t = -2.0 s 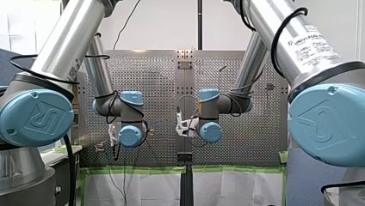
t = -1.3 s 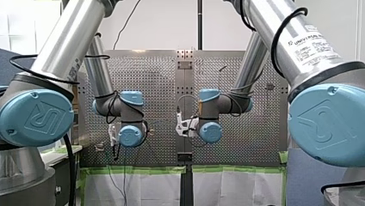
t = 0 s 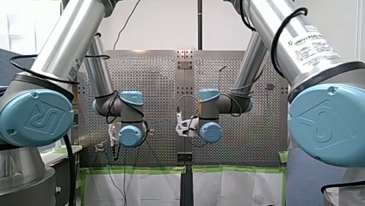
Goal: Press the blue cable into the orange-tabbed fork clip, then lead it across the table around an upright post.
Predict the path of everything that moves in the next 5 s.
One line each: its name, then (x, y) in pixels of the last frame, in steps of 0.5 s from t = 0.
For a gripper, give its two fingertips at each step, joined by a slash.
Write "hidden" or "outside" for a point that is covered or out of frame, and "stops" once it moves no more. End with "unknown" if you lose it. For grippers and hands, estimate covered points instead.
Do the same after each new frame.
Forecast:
left gripper: (152, 130)/(152, 133) (152, 130)/(152, 133) (152, 130)/(152, 133) (152, 130)/(152, 133) (152, 130)/(152, 133) (152, 130)/(152, 133) (152, 131)/(152, 133) (151, 138)/(150, 140) (151, 139)/(150, 141) (151, 139)/(150, 141) (150, 135)/(150, 137)
right gripper: (204, 125)/(204, 132) (204, 125)/(204, 132) (204, 125)/(204, 132) (204, 125)/(204, 132) (204, 125)/(204, 132) (204, 125)/(204, 132) (204, 125)/(204, 132) (204, 125)/(204, 132) (199, 129)/(199, 136) (200, 144)/(200, 151) (200, 145)/(200, 152)

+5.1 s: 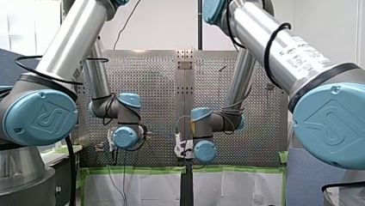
blue cable: (123, 179) (119, 180) (115, 182) (113, 183) (111, 185) (110, 185) (110, 184) (111, 183) (111, 182) stops
left gripper: (150, 134)/(149, 136) (145, 134)/(145, 136) (141, 139)/(140, 141) (135, 143)/(134, 146) (128, 148)/(127, 150) (127, 150)/(127, 152) (128, 148)/(128, 150) (129, 146)/(128, 149) (129, 144)/(129, 146) (131, 137)/(130, 140) (131, 135)/(130, 138)
right gripper: (200, 145)/(200, 151) (195, 142)/(195, 149) (191, 149)/(191, 156) (190, 154)/(190, 160) (190, 156)/(190, 163) (190, 154)/(190, 160) (192, 150)/(192, 157) (193, 147)/(193, 154) (192, 145)/(192, 151) (192, 141)/(192, 147) (193, 141)/(193, 147)

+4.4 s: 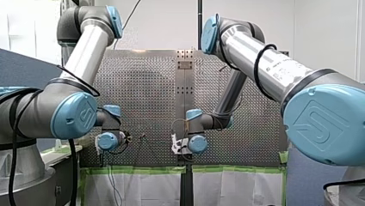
blue cable: (112, 181) (113, 180) (113, 180) (113, 180) (113, 182) (112, 182) (114, 181) (116, 180) (118, 180) stops
right gripper: (192, 141)/(192, 147) (192, 141)/(192, 147) (193, 141)/(193, 147) (193, 141)/(193, 147) (193, 141)/(193, 147) (193, 141)/(193, 147) (195, 139)/(195, 145) (198, 137)/(198, 144) (199, 136)/(199, 142) (200, 134)/(200, 141) (201, 133)/(201, 139)

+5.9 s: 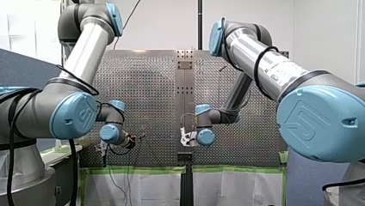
left gripper: (136, 142)/(136, 144) (138, 139)/(138, 141) (140, 136)/(139, 138) (140, 137)/(140, 140) (141, 139)/(140, 141) (142, 139)/(142, 141) (145, 139)/(145, 141) (148, 139)/(148, 142) (153, 135)/(152, 137) (156, 131)/(155, 133) (156, 137)/(156, 139)

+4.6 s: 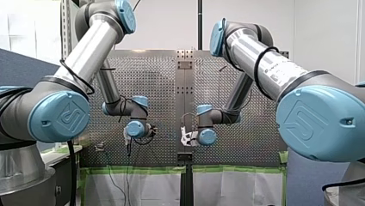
left gripper: (156, 130)/(156, 132) (156, 138)/(156, 141) (158, 136)/(157, 138) (158, 136)/(157, 138) (158, 136)/(157, 138) (158, 136)/(158, 138) stops

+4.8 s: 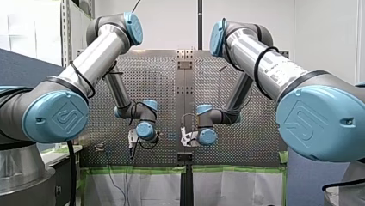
blue cable: (127, 178) (126, 177) (126, 176) (125, 176) (125, 175) (126, 174) (130, 170) (133, 164) (135, 156) (137, 147) (140, 137)
left gripper: (160, 134)/(160, 137) (160, 134)/(160, 136) (161, 133)/(160, 135) (163, 133)/(162, 135) (164, 134)/(164, 136) (165, 133)/(165, 135) (167, 128)/(166, 130) (167, 118)/(167, 120) (170, 99)/(169, 101) (171, 77)/(170, 79) (170, 53)/(170, 55)
right gripper: (201, 133)/(201, 139) (201, 133)/(201, 139) (201, 133)/(201, 139) (201, 133)/(201, 139) (202, 133)/(202, 139) (202, 132)/(202, 139) (204, 124)/(204, 130) (204, 109)/(204, 116) (205, 92)/(205, 99) (206, 72)/(206, 79) (207, 56)/(207, 62)

